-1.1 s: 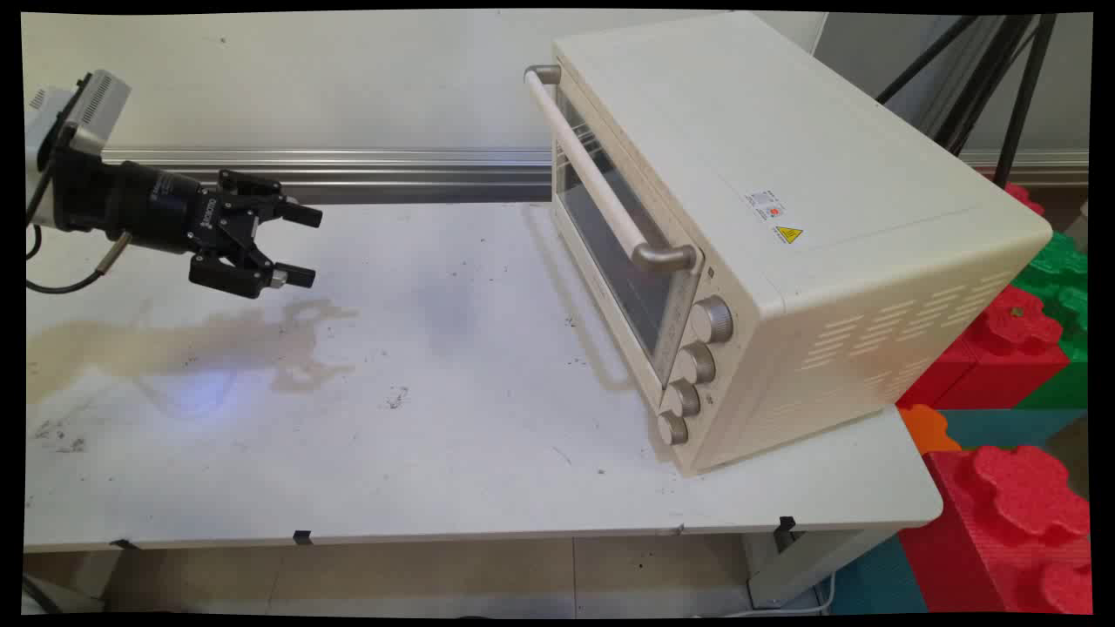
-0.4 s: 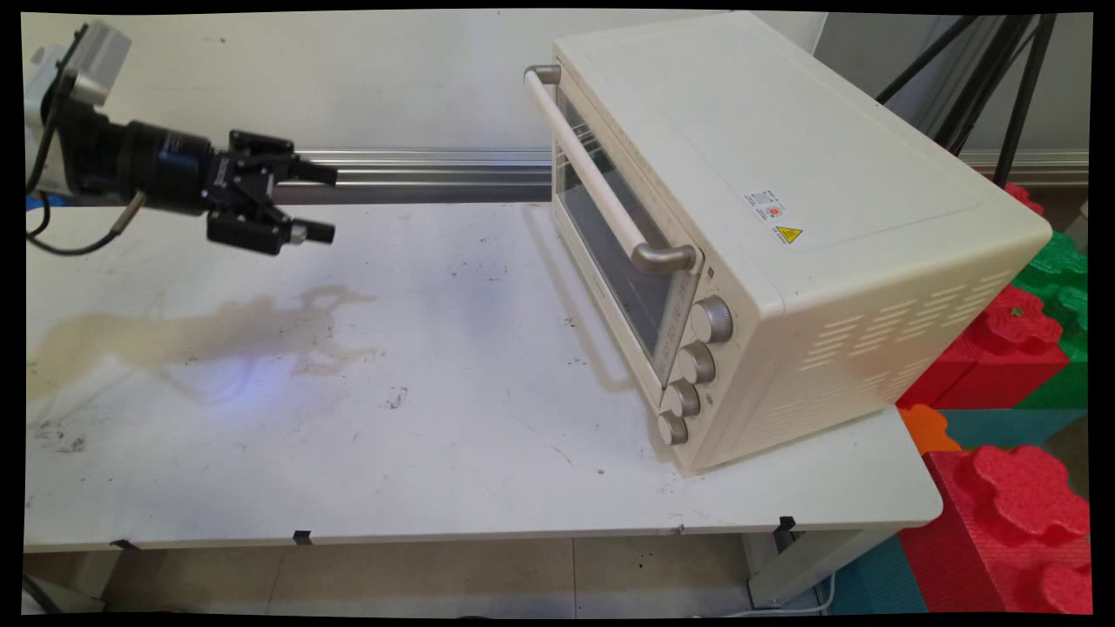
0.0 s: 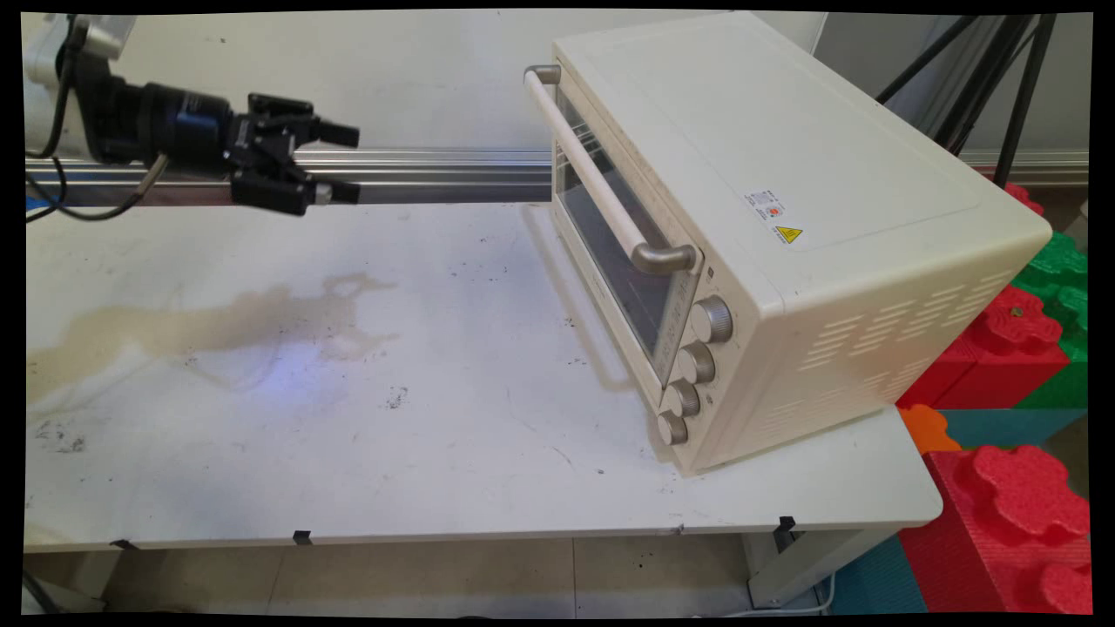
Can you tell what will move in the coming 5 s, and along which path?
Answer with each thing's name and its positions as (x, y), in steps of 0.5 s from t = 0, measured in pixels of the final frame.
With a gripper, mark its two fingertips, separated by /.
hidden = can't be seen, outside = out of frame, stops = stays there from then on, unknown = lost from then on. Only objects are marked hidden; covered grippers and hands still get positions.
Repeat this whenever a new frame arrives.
glass oven door with handle: (613, 221) (613, 221) (613, 221) (613, 221) (613, 221) (613, 221) (613, 221) (613, 221) (613, 221) (606, 225) (593, 233)
black robot gripper: (357, 138)/(357, 193) (398, 94)/(404, 148) (439, 70)/(449, 118) (488, 66)/(503, 112) (529, 81)/(549, 127) (554, 96)/(577, 141) (567, 99)/(588, 138) (585, 112)/(596, 127) (589, 128)/(598, 127) (581, 141)/(590, 138) (561, 158)/(569, 155)

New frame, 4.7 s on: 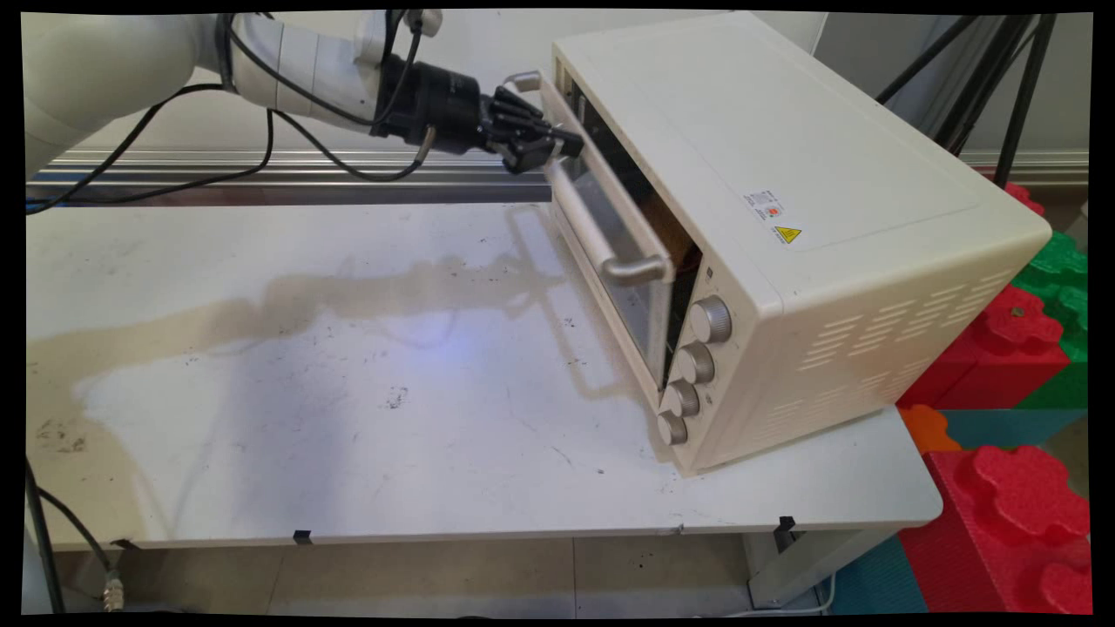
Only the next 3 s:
glass oven door with handle: (601, 228) (585, 237) (569, 246) (550, 261) (534, 275) (526, 287) (517, 300)
black robot gripper: (573, 148)/(582, 145) (551, 166)/(559, 163) (527, 185)/(534, 183) (496, 216)/(503, 213) (469, 246)/(476, 242) (453, 273)/(460, 268) (436, 299)/(443, 294)

